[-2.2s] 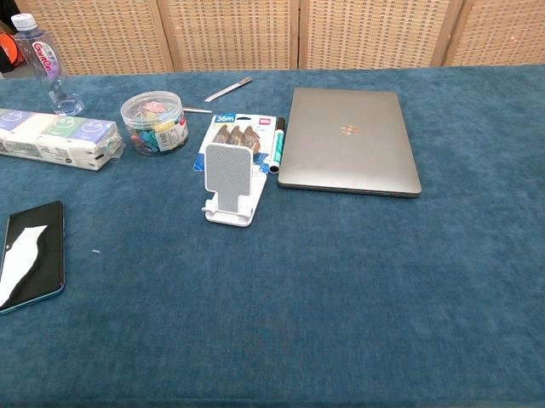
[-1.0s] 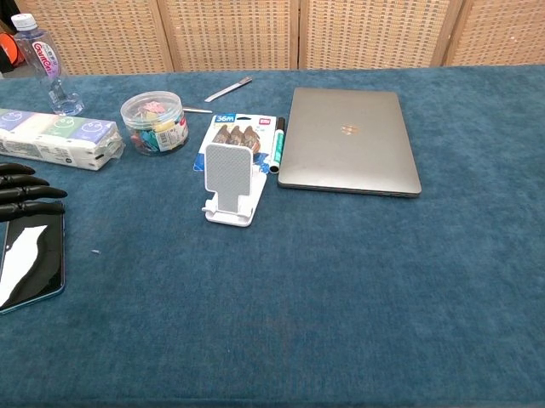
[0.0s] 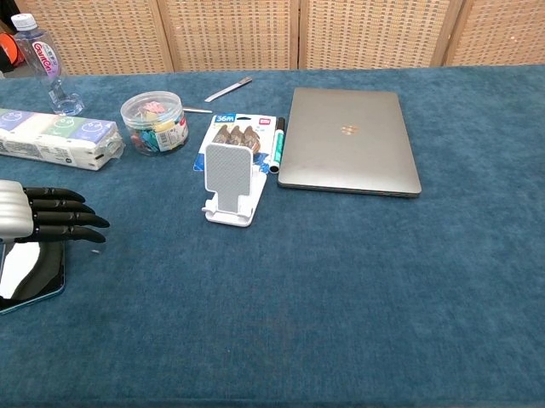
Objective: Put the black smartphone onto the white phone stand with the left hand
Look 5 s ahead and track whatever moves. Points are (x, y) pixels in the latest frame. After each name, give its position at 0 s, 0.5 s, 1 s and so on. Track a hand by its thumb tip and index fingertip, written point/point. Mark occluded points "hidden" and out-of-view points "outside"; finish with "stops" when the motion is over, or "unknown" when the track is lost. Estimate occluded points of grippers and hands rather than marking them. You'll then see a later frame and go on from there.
black smartphone: (32, 257) (32, 257) (32, 257) (27, 257) (31, 209) (39, 139) (132, 86) (194, 101) (215, 115) (224, 120) (231, 129)
left robot hand: (5, 303)/(105, 240) (4, 304)/(93, 246) (5, 306)/(78, 257) (3, 304)/(60, 260) (6, 252)/(65, 218) (11, 174)/(77, 154) (100, 130)/(170, 119) (165, 146)/(232, 142) (187, 159)/(253, 159) (196, 163)/(261, 165) (204, 170)/(268, 174)

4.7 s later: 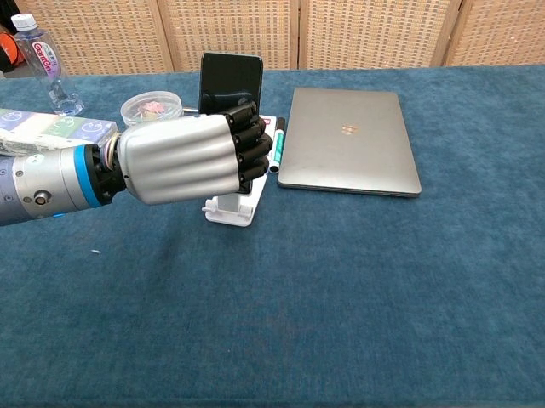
black smartphone: (228, 124) (233, 132) (233, 136) (232, 138) (231, 136) (234, 135) (234, 136) (235, 136) stops
white phone stand: (232, 184) (235, 183) (237, 180) (238, 177) (239, 175) stops
left robot hand: (200, 166)/(265, 168) (207, 172)/(269, 177) (206, 175)/(268, 182) (205, 176)/(267, 183) (205, 174)/(268, 179) (207, 173)/(274, 177) (208, 174)/(276, 177) (210, 175)/(277, 180) (208, 178)/(290, 177) (198, 172)/(300, 165) (119, 146)/(214, 104)

